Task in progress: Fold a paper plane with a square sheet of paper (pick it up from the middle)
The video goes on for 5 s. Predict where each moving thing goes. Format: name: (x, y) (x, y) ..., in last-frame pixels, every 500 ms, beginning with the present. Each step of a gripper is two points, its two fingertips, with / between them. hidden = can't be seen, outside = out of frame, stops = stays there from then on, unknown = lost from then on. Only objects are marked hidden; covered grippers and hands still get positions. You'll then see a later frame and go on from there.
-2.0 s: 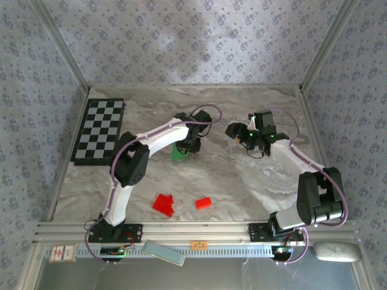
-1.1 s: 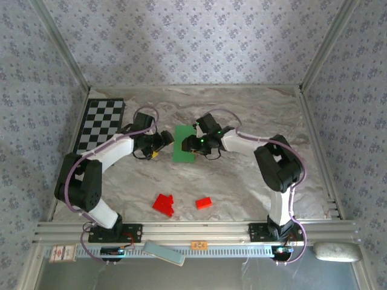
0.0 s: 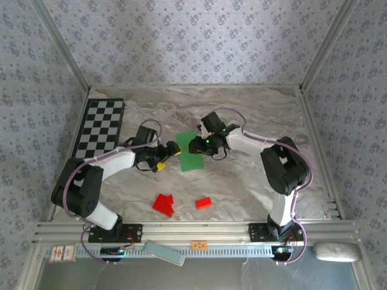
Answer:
robot's left gripper: (166, 165)/(179, 152) (175, 166)/(184, 158) (181, 158)/(185, 154) (180, 159)/(185, 155) (183, 159)/(187, 156) (184, 159)/(187, 157) (184, 156)/(184, 156) stops
robot's right gripper: (191, 151)/(199, 152) (195, 155)/(202, 157) (196, 155)/(202, 157) (197, 156)/(202, 157) (197, 156)/(202, 157) (196, 156)/(202, 157) (194, 148)/(207, 150) (190, 159)/(204, 149) (186, 169)/(195, 156) (188, 163)/(193, 154) (188, 160)/(190, 157)

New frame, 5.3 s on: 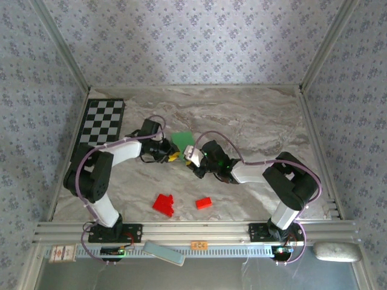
green paper sheet: (186, 149) (185, 154) (185, 156) stops
robot's left gripper: (177, 156)/(179, 153) (172, 148)/(175, 145) (176, 149)/(178, 148) (177, 151)/(178, 150) (178, 151)/(178, 151) (178, 151)/(178, 150) (178, 151)/(178, 150) (178, 151)/(179, 150) (177, 150)/(179, 149) (170, 148)/(173, 145) (179, 155)/(180, 153)
robot's right gripper: (187, 162)/(187, 162) (184, 167)/(184, 167) (181, 170)/(182, 170) (182, 167)/(182, 167) (189, 162)/(189, 162) stops

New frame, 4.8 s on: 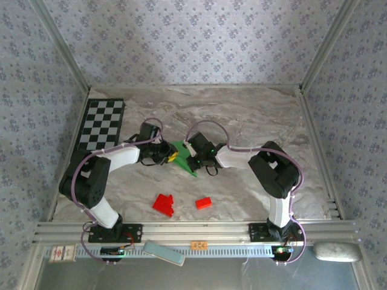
robot's left gripper: (175, 156)/(177, 153) (182, 157)/(183, 156) (181, 161)/(182, 160) (181, 162)/(181, 161) (180, 163)/(180, 162) stops
robot's right gripper: (191, 162)/(191, 162) (191, 162)/(191, 162) (191, 162)/(191, 162) (191, 161)/(191, 161) (191, 161)/(191, 161) (191, 161)/(191, 161) (190, 162)/(192, 161) (189, 157)/(194, 156) (185, 167)/(187, 166) stops

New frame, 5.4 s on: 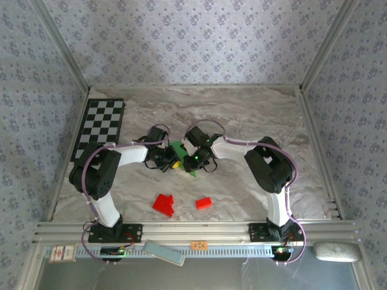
robot's right gripper: (187, 170)/(188, 169) (187, 170)/(188, 170) (190, 172)/(191, 172) (193, 175)/(194, 175) (194, 171)/(195, 171) stops

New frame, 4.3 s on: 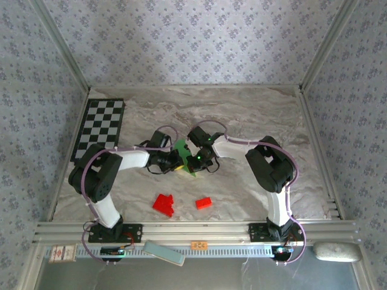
robot's left gripper: (182, 165)/(182, 165) (174, 161)/(174, 161) (169, 159)/(169, 159) (158, 146)/(162, 143) (158, 157)/(164, 151) (169, 161)/(174, 155) (172, 160)/(177, 154) (171, 161)/(177, 155) (176, 160)/(179, 156) (177, 158)/(179, 155) (177, 157)/(179, 155)
robot's right gripper: (192, 171)/(192, 171) (192, 172)/(193, 171) (192, 171)/(192, 171) (189, 168)/(193, 167) (183, 163)/(187, 162) (190, 161)/(193, 161) stops

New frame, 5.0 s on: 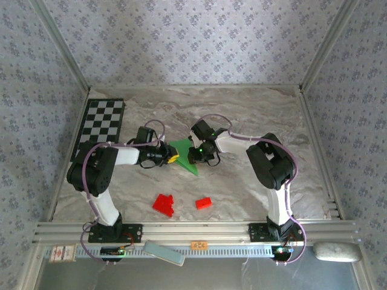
robot's left gripper: (177, 157)/(179, 155) (177, 156)/(179, 154) (178, 155)/(178, 155) (178, 155)/(178, 155) (176, 157)/(176, 157) (175, 157)/(175, 157) (175, 158)/(176, 157) (164, 153)/(168, 148) (169, 159)/(170, 156) (174, 163)/(175, 161) (175, 163)/(176, 161)
robot's right gripper: (191, 162)/(194, 161) (191, 161)/(195, 160) (190, 160)/(197, 158) (189, 159)/(198, 153) (183, 167)/(189, 160) (185, 166)/(190, 160) (187, 166)/(190, 162) stops

